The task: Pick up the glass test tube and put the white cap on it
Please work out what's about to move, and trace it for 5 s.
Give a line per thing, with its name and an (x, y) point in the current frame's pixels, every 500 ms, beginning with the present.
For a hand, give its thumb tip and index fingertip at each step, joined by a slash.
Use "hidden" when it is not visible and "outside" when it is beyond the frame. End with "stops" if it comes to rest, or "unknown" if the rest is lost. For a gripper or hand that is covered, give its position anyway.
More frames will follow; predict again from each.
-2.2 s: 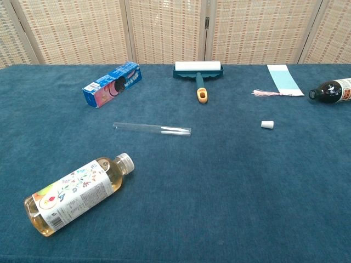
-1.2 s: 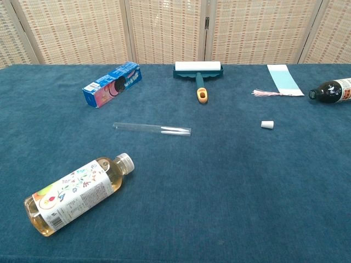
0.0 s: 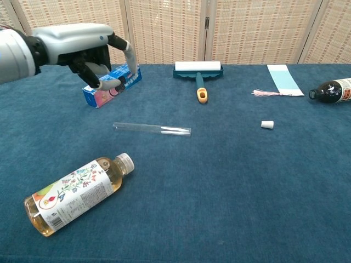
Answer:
glass test tube: (152, 129) (152, 129) (152, 129) (152, 129) (152, 129) (155, 131) (153, 132) (154, 131) (152, 128) (148, 107) (133, 91)
left robot hand: (119, 83)/(134, 72) (144, 104)/(154, 96) (149, 117)/(157, 110) (148, 125)/(155, 119) (152, 130)/(157, 124) (160, 135)/(163, 128) (155, 135)/(158, 129) (155, 135)/(159, 128) (153, 132)/(158, 125) (148, 111)/(152, 104) (132, 95)/(136, 88)

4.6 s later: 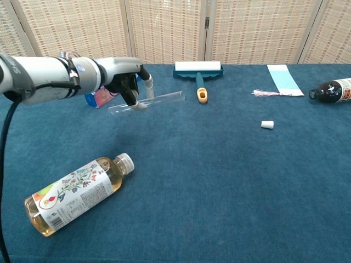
glass test tube: (146, 102) (129, 88) (120, 91) (118, 98) (116, 102) (115, 104) (115, 104) (116, 106) (117, 108) (118, 110) (117, 113)
white cap: (267, 125) (267, 125) (267, 125) (267, 125) (265, 125) (258, 122) stops
left robot hand: (146, 106)/(151, 99) (128, 93)/(133, 85) (117, 96)/(124, 88) (115, 102)/(122, 95) (114, 106)/(121, 98) (113, 108)/(120, 100) (112, 109)/(119, 101) (113, 110)/(120, 102) (115, 112)/(121, 105) (116, 115)/(122, 107) (114, 117)/(122, 110)
right robot hand: outside (350, 70)/(325, 90) (310, 94)/(295, 113) (292, 103)/(280, 121) (282, 106)/(273, 124) (274, 98)/(263, 116) (287, 74)/(273, 92) (289, 74)/(270, 82) (282, 104)/(264, 84) (276, 121)/(263, 98) (268, 123)/(261, 111)

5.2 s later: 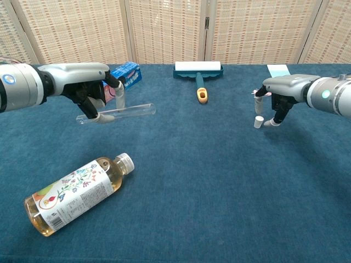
glass test tube: (116, 114) (115, 114) (115, 115) (116, 110) (131, 96) (154, 85) (165, 79) (169, 78) (170, 79) (170, 80) (169, 83)
white cap: (258, 122) (258, 122) (258, 122) (255, 114) (247, 71) (234, 30) (221, 22) (212, 26) (207, 31) (203, 33) (201, 36)
left robot hand: (114, 118)/(121, 111) (113, 119)/(120, 111) (112, 120)/(119, 112) (113, 114)/(120, 106) (129, 100)/(135, 93) (152, 90)/(156, 83) (163, 85)/(167, 79) (166, 83)/(170, 76) (168, 84)/(171, 77) stops
right robot hand: (265, 124)/(258, 113) (263, 123)/(257, 116) (261, 123)/(256, 117) (258, 114)/(254, 109) (251, 70)/(247, 63) (239, 30)/(234, 21) (227, 23)/(222, 13) (218, 26)/(212, 17) (213, 31)/(207, 22) (206, 36)/(200, 27) (205, 38)/(199, 29)

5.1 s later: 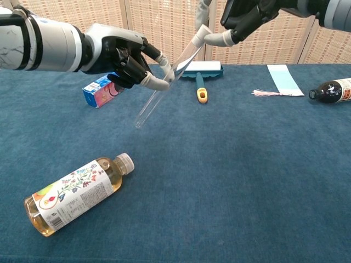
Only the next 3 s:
glass test tube: (169, 83) (163, 87) (147, 102) (159, 125) (163, 133) (163, 138) (163, 138)
white cap: (201, 36) (206, 54) (190, 93) (201, 130) (204, 141) (203, 146) (203, 146)
left robot hand: (168, 87)/(171, 80) (164, 89)/(168, 83) (147, 106)/(152, 99) (160, 130)/(165, 122) (166, 137)/(170, 129) (159, 134)/(168, 121) (134, 105)/(145, 89)
right robot hand: (205, 39)/(199, 30) (211, 56)/(198, 27) (267, 27)/(258, 0) (304, 37)/(290, 3) (310, 43)/(297, 8) (322, 38)/(312, 7) (347, 24)/(343, 0)

